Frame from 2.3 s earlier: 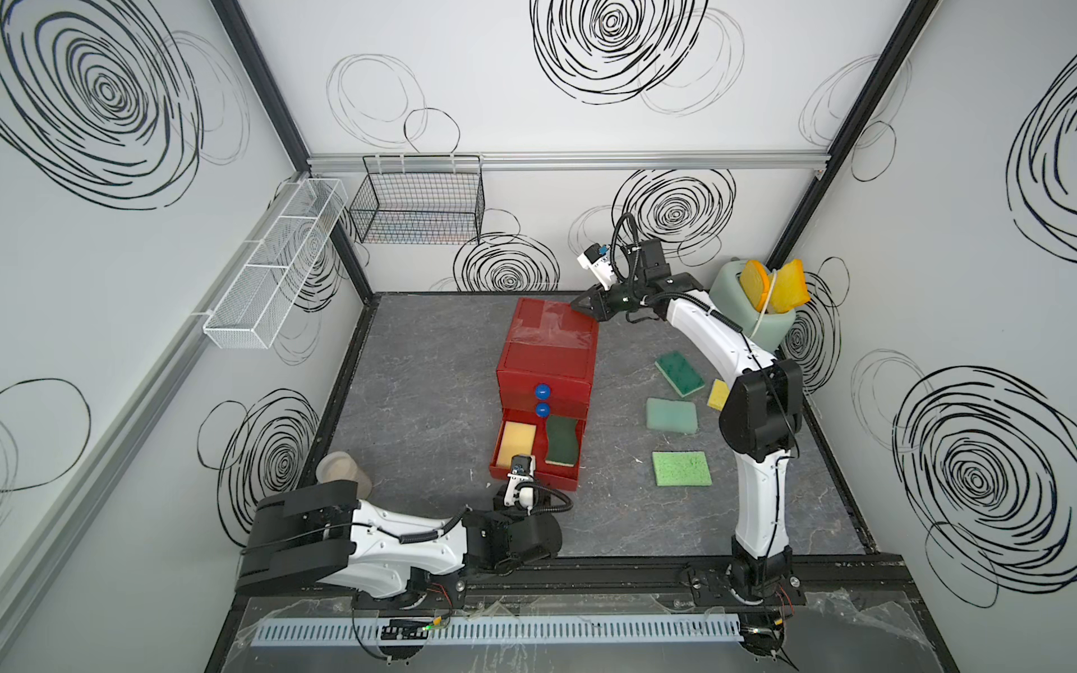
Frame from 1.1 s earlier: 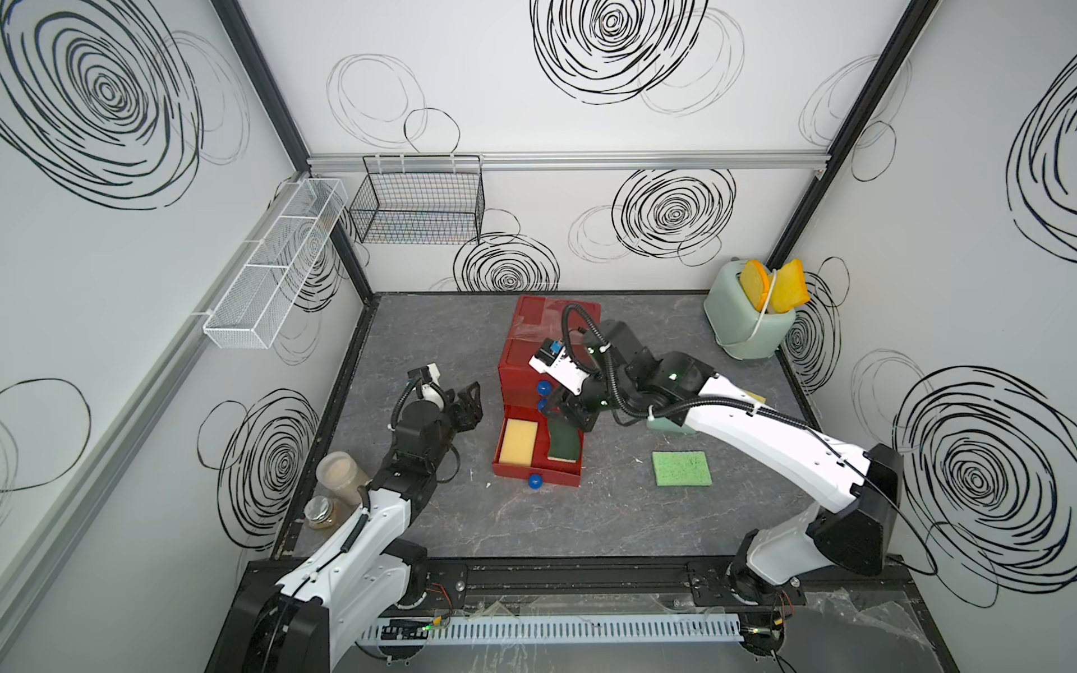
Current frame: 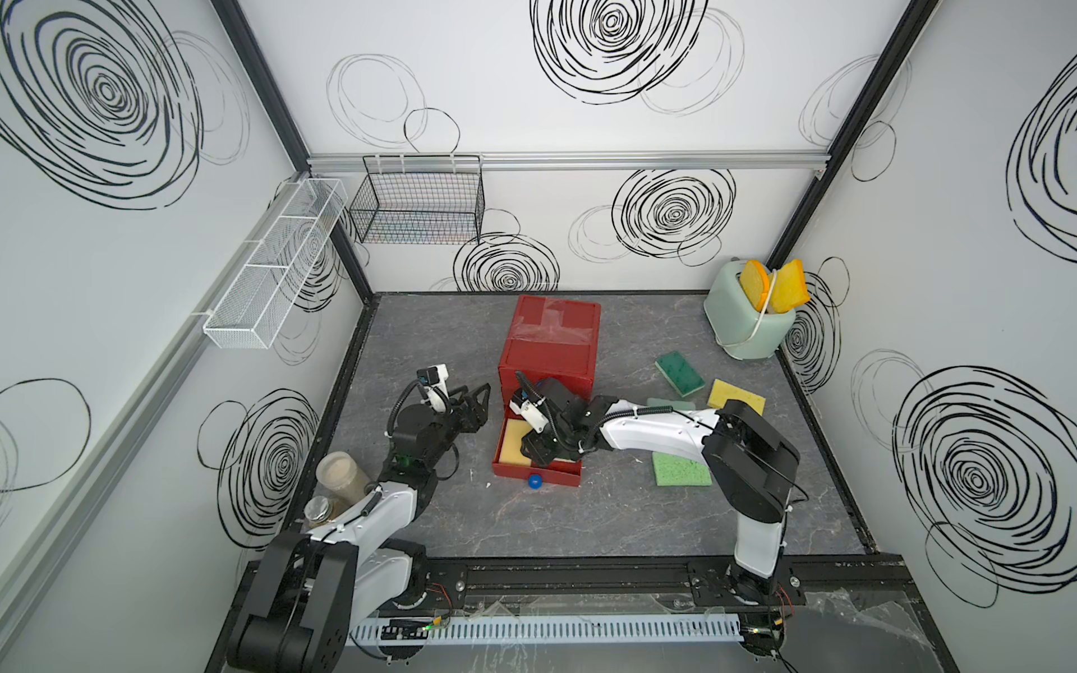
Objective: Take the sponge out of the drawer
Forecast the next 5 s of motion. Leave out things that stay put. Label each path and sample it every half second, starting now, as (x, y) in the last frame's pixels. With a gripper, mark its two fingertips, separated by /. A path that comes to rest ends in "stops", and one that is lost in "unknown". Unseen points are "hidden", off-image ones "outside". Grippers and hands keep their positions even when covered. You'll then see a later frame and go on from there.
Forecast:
yellow sponge: (518, 442) (522, 436) (522, 436) (522, 440) (521, 442) (546, 406) (632, 366) (707, 394) (719, 423) (727, 441) hidden
right gripper: (523, 441)/(532, 459) (525, 432)/(533, 451) (523, 432)/(535, 453) (522, 437)/(534, 456) (524, 437)/(535, 455) (557, 402)/(567, 417) (642, 368)/(648, 382) (712, 396)/(712, 412) (727, 416)/(730, 431) (688, 417)/(693, 432) (591, 415)/(600, 433)

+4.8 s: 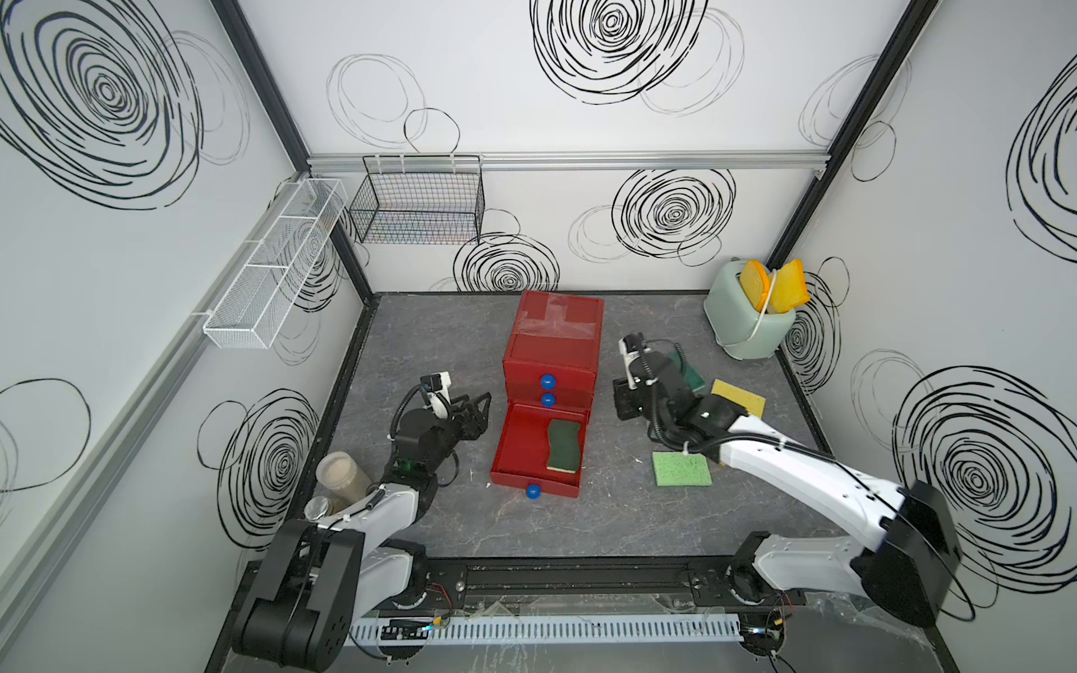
dark green and yellow sponge: (564, 446) (564, 446) (564, 446) hidden hidden hidden (560, 442) (642, 393) (665, 380) stops
right gripper: (616, 400)/(623, 417) (554, 437)/(567, 456) (545, 446)/(560, 461) (544, 447)/(559, 461) (542, 448)/(557, 461) (540, 449)/(555, 461) (555, 447)/(569, 453) (641, 402)/(651, 404) (656, 382)/(667, 387) (650, 372)/(661, 380) (644, 362)/(656, 373)

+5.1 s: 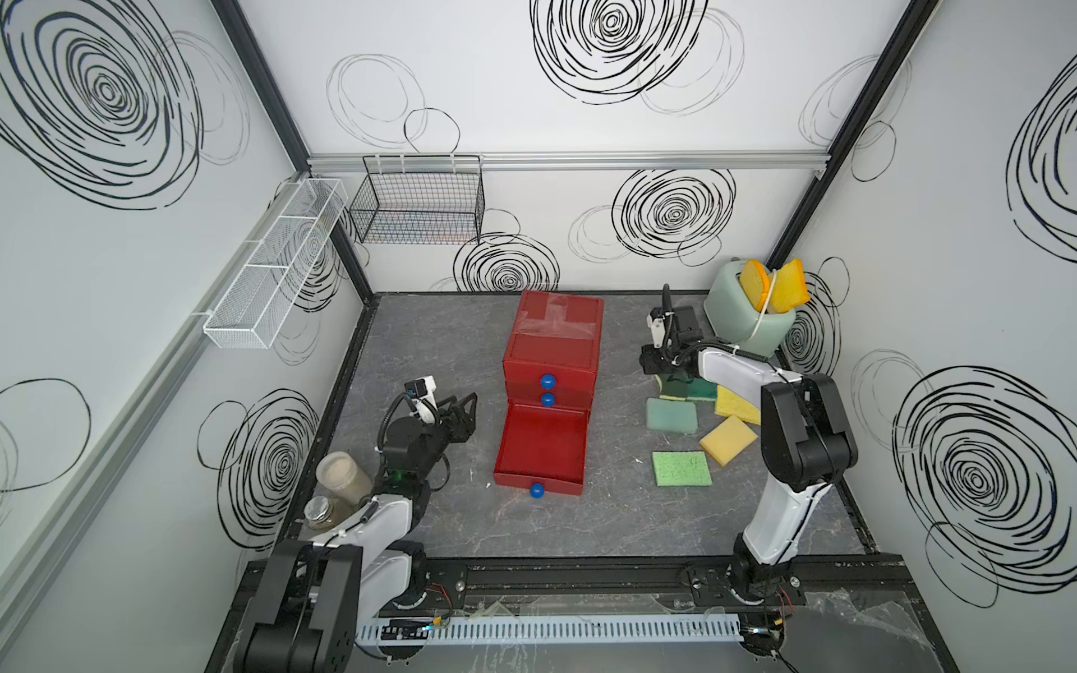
red drawer with blue knob: (542, 449) (542, 449) (542, 449) (542, 449) (543, 447) (547, 434) (559, 415) (564, 399) (564, 389) stops
left gripper: (475, 394)/(473, 421) (492, 429)/(497, 449) (510, 464)/(521, 477) (528, 500)/(545, 505) (529, 489)/(546, 492) (535, 470)/(550, 472) (551, 445)/(565, 450) (552, 427)/(564, 432) (557, 413)/(567, 418) (542, 395)/(551, 406) (515, 374)/(522, 397)
right gripper: (643, 360)/(655, 372) (619, 339)/(630, 351) (595, 317)/(605, 330) (570, 296)/(581, 310) (570, 296)/(581, 310) (571, 297)/(581, 310) (573, 300)/(583, 313) (570, 303)/(581, 315) (570, 304)/(581, 316) (597, 303)/(607, 319) (640, 299)/(650, 324)

